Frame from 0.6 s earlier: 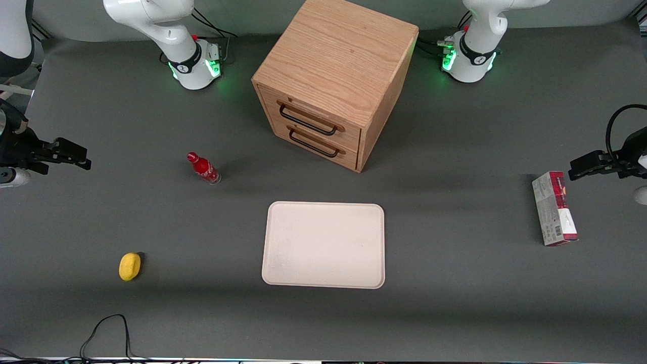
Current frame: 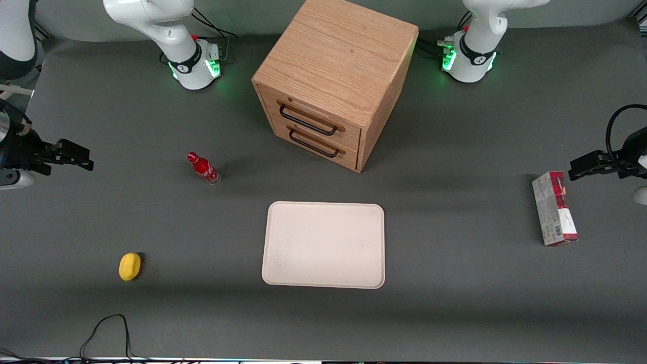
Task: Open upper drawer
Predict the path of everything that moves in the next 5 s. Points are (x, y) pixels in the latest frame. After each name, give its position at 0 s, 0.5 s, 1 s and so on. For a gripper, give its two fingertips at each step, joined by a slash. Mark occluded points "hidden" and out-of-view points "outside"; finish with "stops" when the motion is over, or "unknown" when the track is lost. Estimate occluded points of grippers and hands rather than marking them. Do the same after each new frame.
gripper: (52, 171)/(91, 167) (110, 183)/(148, 172) (206, 173)/(239, 153) (259, 148)/(286, 124) (273, 140)/(297, 114) (281, 135)/(301, 106) (283, 144)/(303, 117) (288, 148)/(306, 122) (289, 151)/(306, 125) (289, 152)/(306, 126) (279, 165)/(297, 140)

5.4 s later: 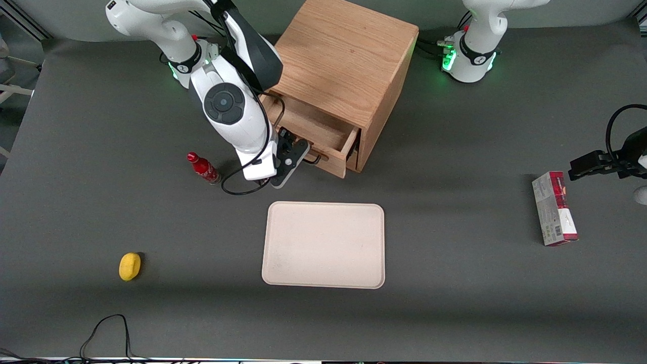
upper wooden drawer: (315, 104) (310, 113) (302, 127) (294, 142) (292, 146) (290, 149) (288, 152) stops
gripper: (270, 177)/(289, 152) (264, 189)/(285, 164) (253, 203)/(275, 178) (240, 219)/(262, 194) (239, 223)/(261, 198) (235, 231)/(257, 206) (231, 235)/(254, 210) (220, 232)/(245, 205) (159, 208)/(195, 187) (90, 193)/(130, 185) (62, 183)/(99, 179)

